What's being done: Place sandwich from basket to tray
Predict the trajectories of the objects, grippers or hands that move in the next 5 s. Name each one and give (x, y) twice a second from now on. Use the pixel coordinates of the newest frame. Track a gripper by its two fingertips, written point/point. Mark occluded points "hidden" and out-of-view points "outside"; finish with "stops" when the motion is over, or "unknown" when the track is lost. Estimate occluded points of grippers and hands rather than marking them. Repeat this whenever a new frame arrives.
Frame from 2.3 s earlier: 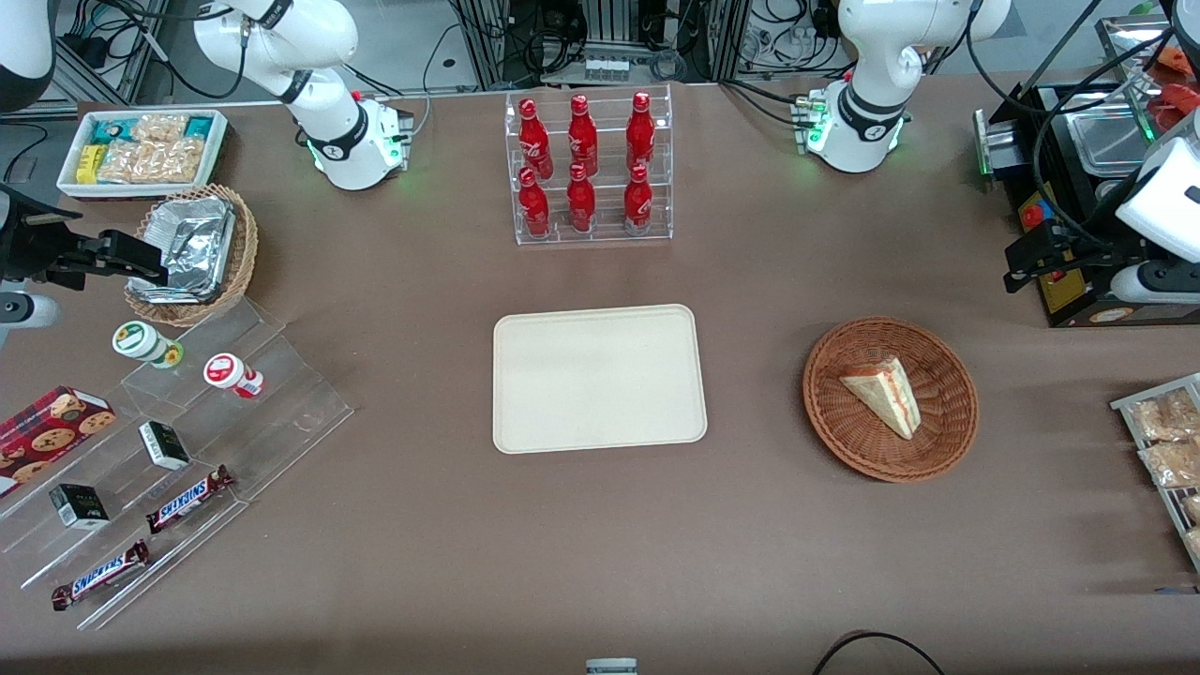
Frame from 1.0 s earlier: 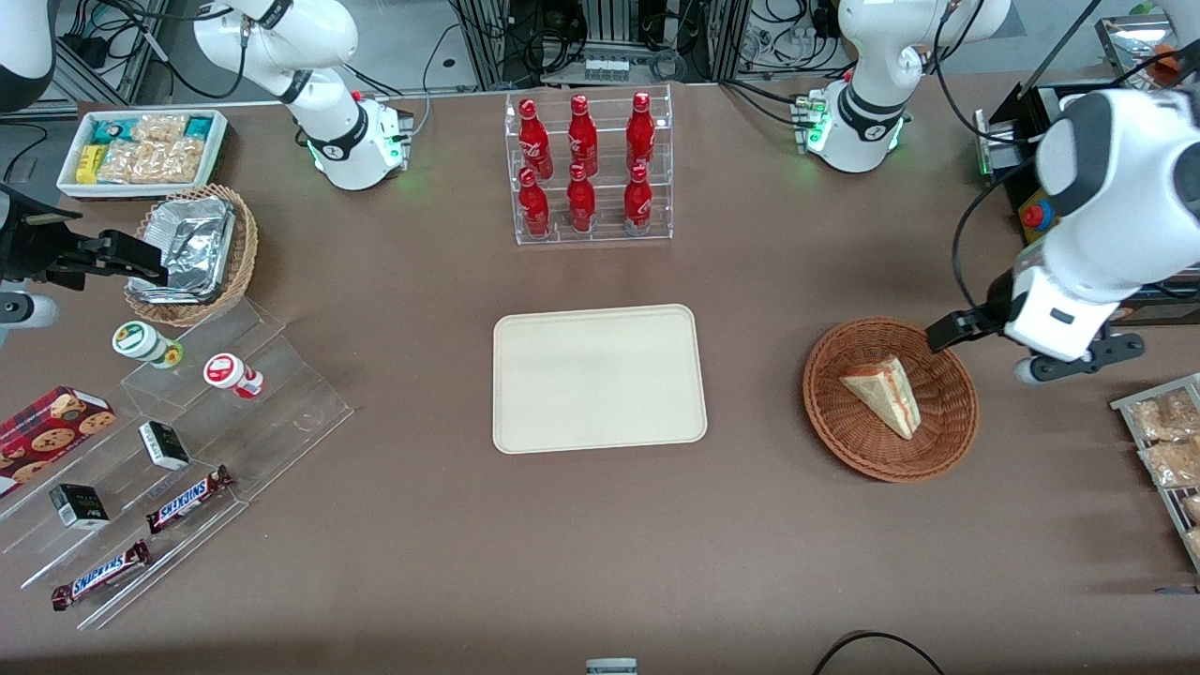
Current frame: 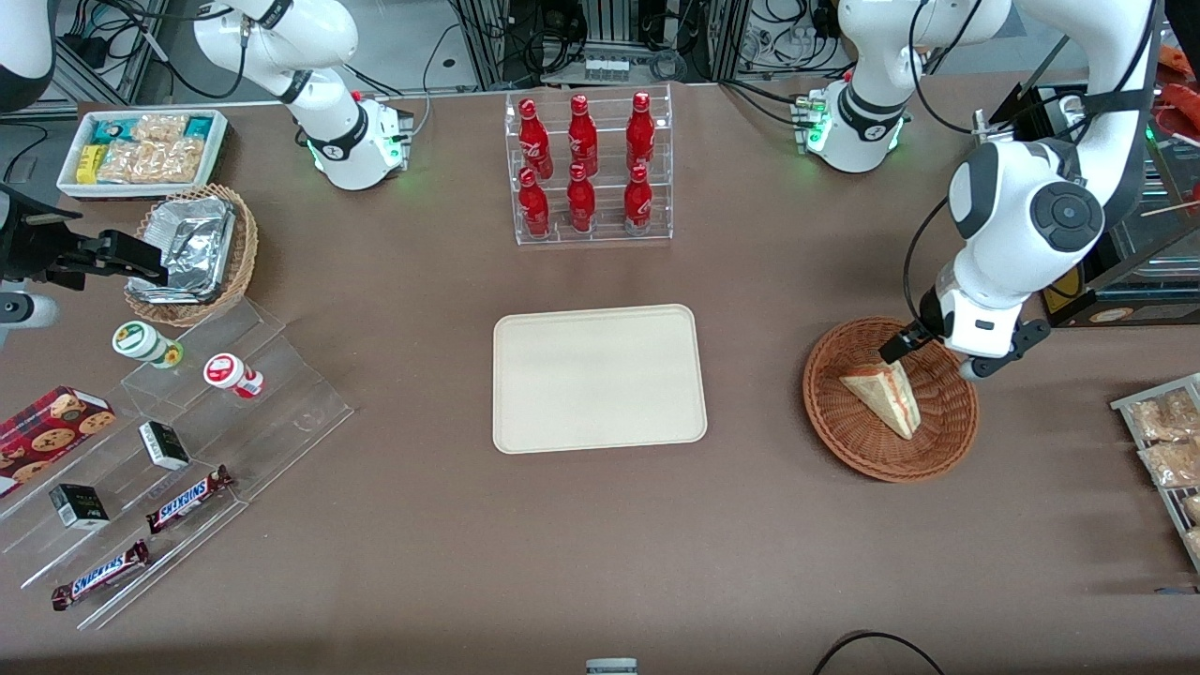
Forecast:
triangular sandwich: (885, 394) (885, 394) (885, 394) (887, 395) (897, 401) (906, 406) (841, 405) (719, 393) (612, 378) (598, 371) (597, 372)
gripper: (888, 359)/(930, 331) (884, 374)/(923, 345) (877, 382)/(914, 353) (872, 390)/(908, 362) (879, 391)/(894, 379) (901, 394)/(911, 387) (858, 388)/(866, 385) (709, 368)/(718, 366) (608, 351)/(617, 351) (596, 350)/(604, 350) (596, 354)/(604, 354)

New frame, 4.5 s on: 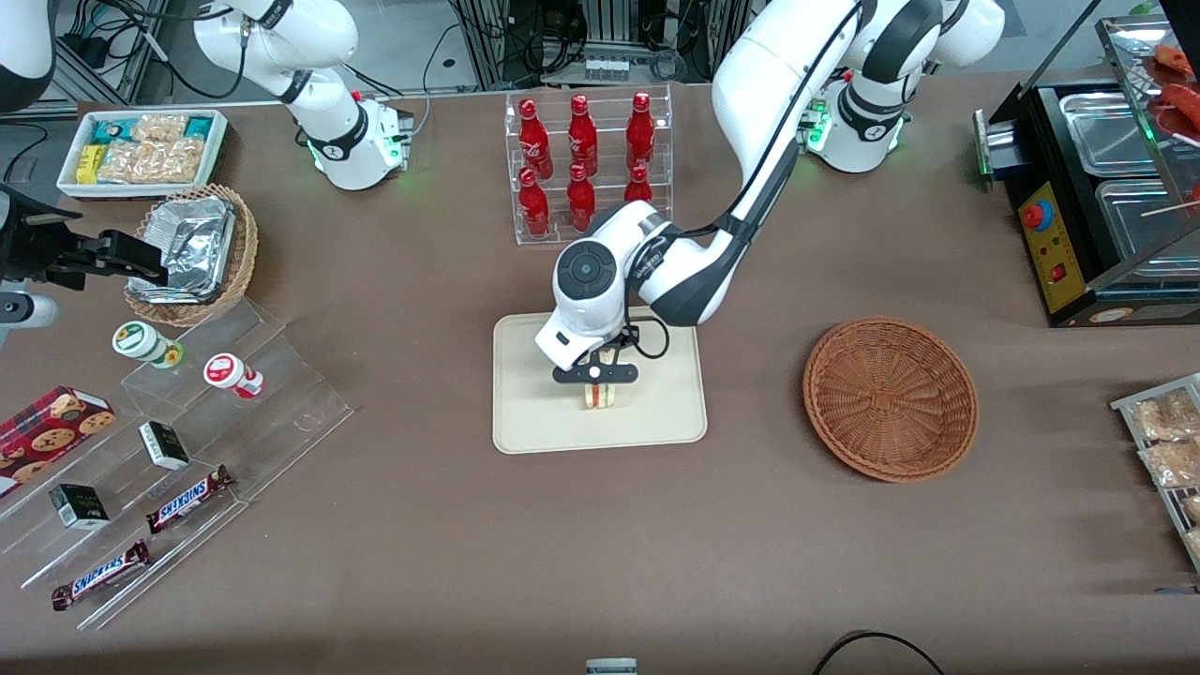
gripper: (596, 350)/(604, 350) (597, 354)/(604, 354) (581, 356)/(613, 355) (565, 361)/(615, 360) (583, 351)/(644, 345) (718, 357)/(782, 334) (841, 331)/(909, 313) (955, 310)/(1026, 299) (1028, 290)/(1104, 285) (1050, 284)/(1128, 281) (1027, 291)/(1107, 292)

